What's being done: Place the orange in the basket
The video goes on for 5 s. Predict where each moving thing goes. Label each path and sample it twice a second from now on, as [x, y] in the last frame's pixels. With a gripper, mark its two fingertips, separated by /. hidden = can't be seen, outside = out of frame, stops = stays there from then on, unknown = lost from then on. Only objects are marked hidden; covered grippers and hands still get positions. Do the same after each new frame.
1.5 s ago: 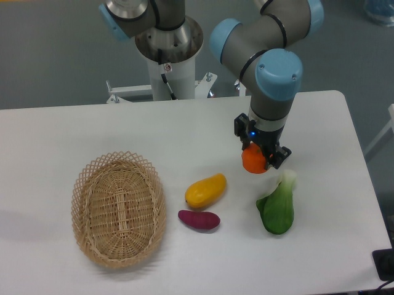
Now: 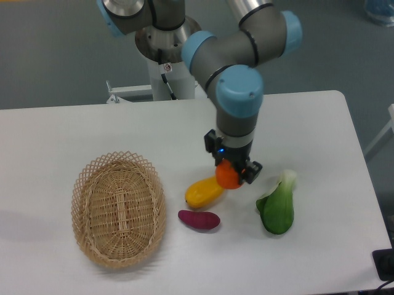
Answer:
orange: [229, 175] [193, 195] [151, 209] [125, 213] [118, 214] stops
gripper: [238, 177]/[224, 166] [204, 204]/[189, 193] [155, 214]/[142, 202] [126, 216]/[115, 205] [123, 218]/[111, 206] [127, 221]/[105, 199] [141, 218]/[115, 199] [182, 208]/[152, 193] [237, 193]/[206, 176] [285, 170]/[255, 151] [303, 151]/[276, 130]

